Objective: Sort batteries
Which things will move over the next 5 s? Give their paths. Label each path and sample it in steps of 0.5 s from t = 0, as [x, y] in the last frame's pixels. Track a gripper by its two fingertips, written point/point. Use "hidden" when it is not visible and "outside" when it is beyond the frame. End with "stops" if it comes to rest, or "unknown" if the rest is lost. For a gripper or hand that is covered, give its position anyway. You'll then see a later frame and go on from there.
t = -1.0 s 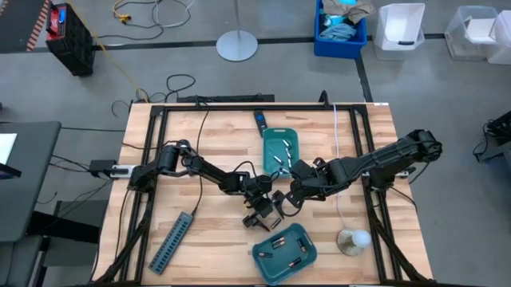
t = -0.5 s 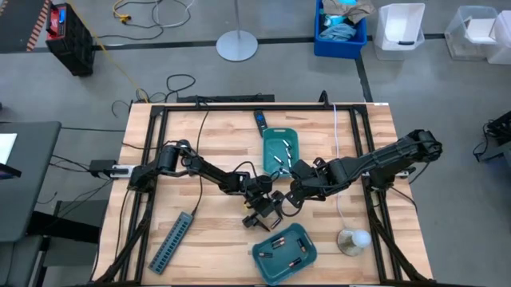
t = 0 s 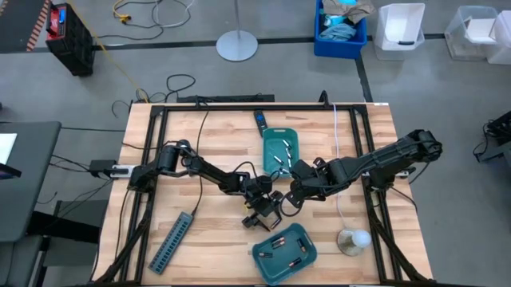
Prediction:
black and copper battery: [275, 224] [275, 224] [275, 224] [276, 224] [275, 230] [273, 236] [271, 242] [276, 249] [281, 256] [285, 263] [286, 263]
robot's left gripper: [280, 222]/[269, 232] [280, 222]/[270, 232] [280, 223]/[271, 231] [281, 222]/[273, 230] [285, 213]/[276, 222] [277, 239]/[266, 247] [279, 240]/[264, 251] [278, 187]/[271, 199] [248, 149]/[248, 149] [226, 145]/[226, 145] [215, 156]/[215, 156]
robot's right gripper: [293, 185]/[299, 178] [293, 185]/[299, 178] [293, 185]/[299, 178] [293, 185]/[299, 178] [293, 185]/[299, 178] [290, 175]/[296, 168] [293, 166]/[299, 159] [287, 155]/[291, 148] [299, 149]/[299, 149] [331, 149]/[331, 149] [328, 159]/[328, 159]

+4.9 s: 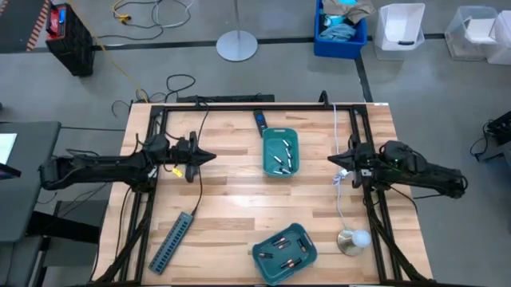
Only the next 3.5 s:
robot's left gripper: [218, 156]/[218, 156] [206, 158]/[206, 158] [199, 157]/[199, 157] [200, 155]/[200, 155] stops
robot's right gripper: [327, 159]/[327, 159] [328, 159]/[328, 159] [324, 159]/[324, 159] [320, 167]/[320, 167] [321, 178]/[321, 176] stops

